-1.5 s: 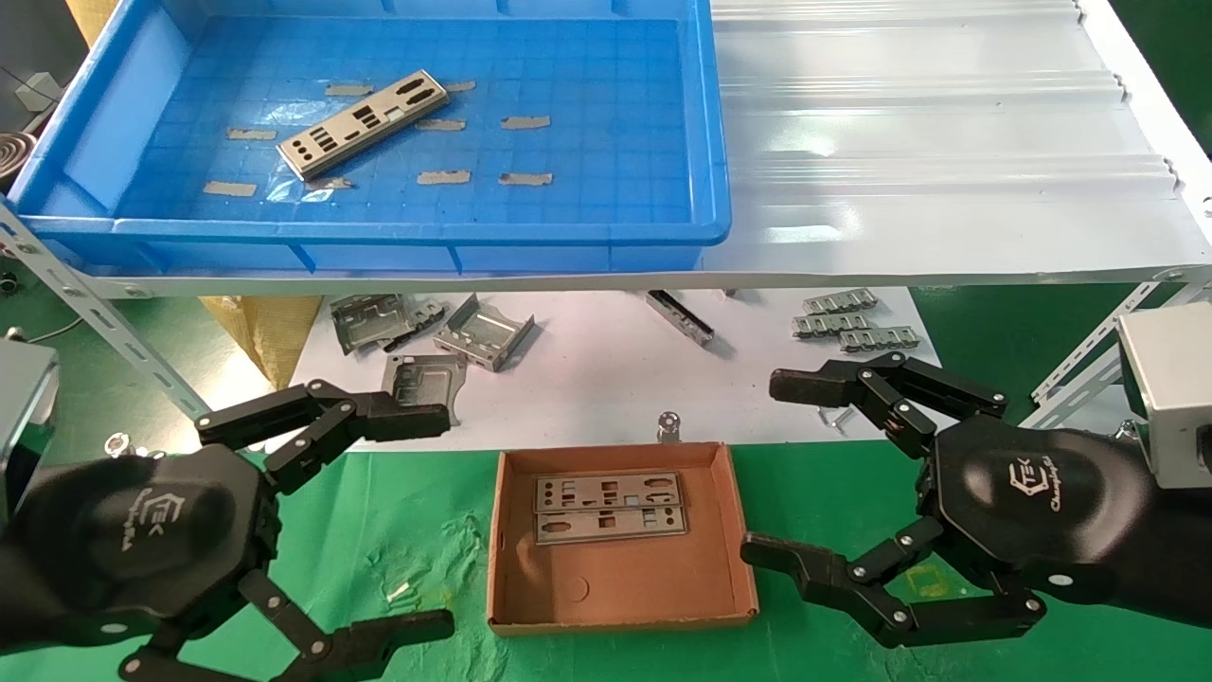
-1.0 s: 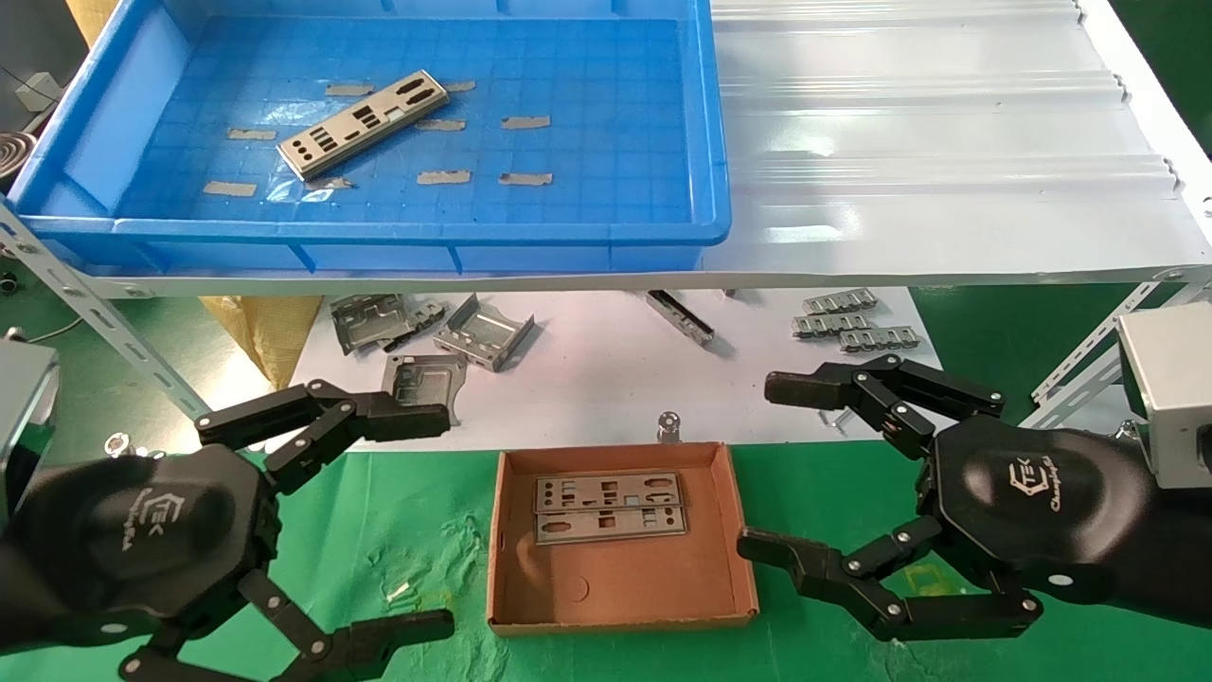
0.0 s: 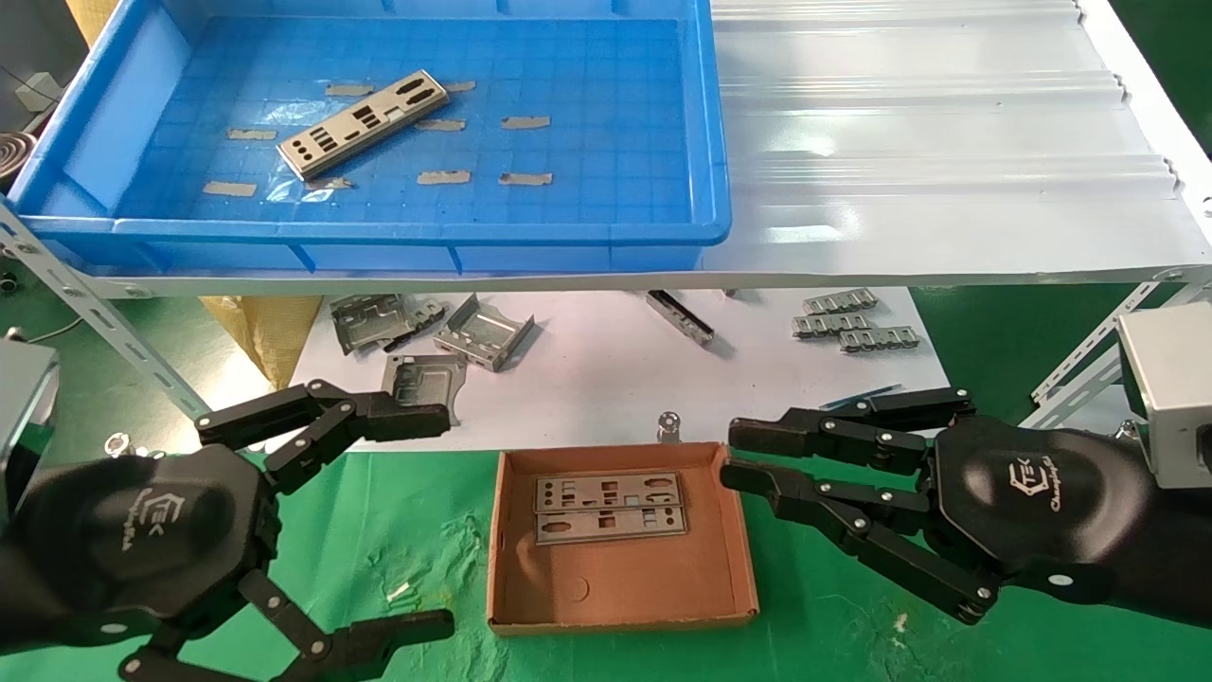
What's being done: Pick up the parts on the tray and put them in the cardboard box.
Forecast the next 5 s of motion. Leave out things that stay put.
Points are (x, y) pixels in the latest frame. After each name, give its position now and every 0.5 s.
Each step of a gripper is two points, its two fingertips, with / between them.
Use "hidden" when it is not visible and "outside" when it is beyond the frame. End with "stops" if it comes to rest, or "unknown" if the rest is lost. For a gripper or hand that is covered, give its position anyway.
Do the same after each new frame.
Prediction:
robot's left gripper: (437, 594)/(435, 433) (459, 348)/(432, 236) (457, 150)/(408, 86) (430, 134)/(376, 79) (423, 136)/(367, 83) (420, 137)/(366, 90) (413, 131)/(372, 96) (397, 113)/(380, 98) (396, 99)/(392, 95) (392, 83)/(386, 77) (391, 99)/(368, 79)
robot's right gripper: (726, 474)/(733, 423) (726, 453)/(728, 442) (726, 451)/(727, 443) (726, 453)/(728, 442) (726, 472)/(733, 425) (736, 512)/(750, 396) (749, 538)/(766, 381) stops

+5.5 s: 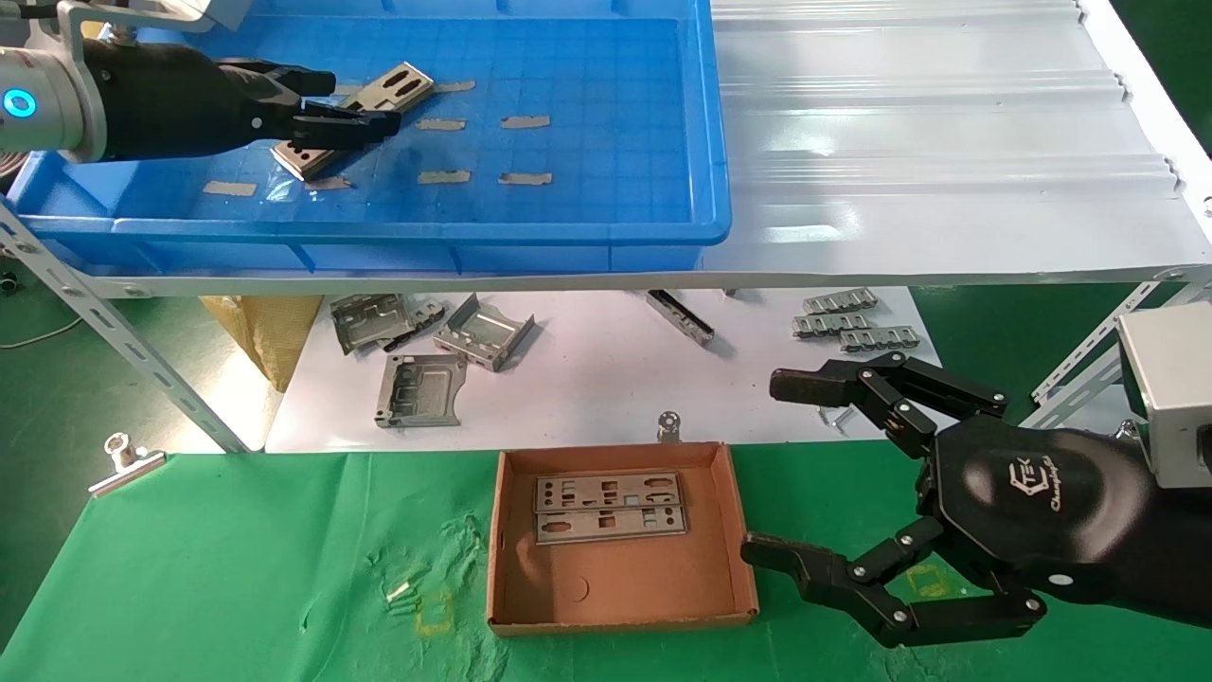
silver metal I/O plate: (352, 119) (354, 121) (354, 120) (405, 116) (470, 129) (555, 383) (604, 500) (608, 511) stops
robot's left gripper: (397, 119)/(351, 86) (398, 118)/(357, 90) (391, 108)/(366, 90) (394, 54)/(370, 36) (508, 145)/(494, 114) (576, 420)/(574, 385) (615, 509)/(609, 479) (629, 517)/(621, 485) (649, 527)/(634, 469) (642, 533)/(620, 448) (608, 524)/(586, 430)

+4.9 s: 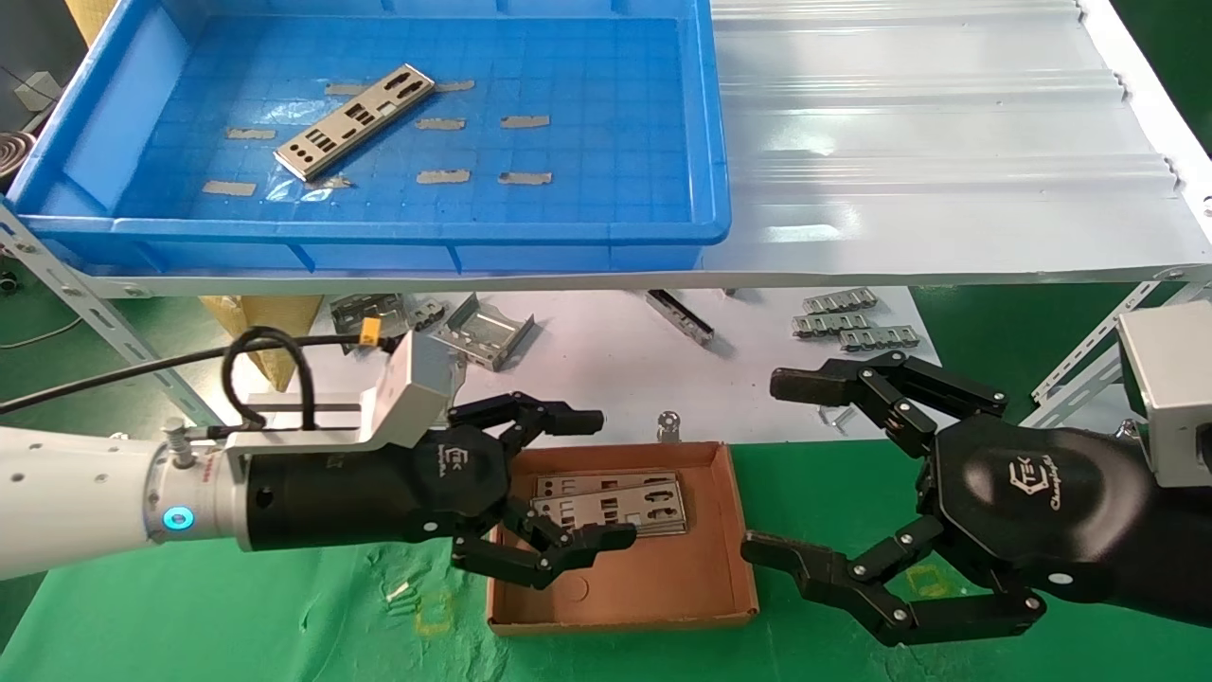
robot's left gripper: (617, 526)/(594, 433) (570, 522)/(550, 419) (516, 538)/(501, 416) (457, 586)/(452, 434) (432, 618)/(433, 449) (436, 612)/(436, 446) stops

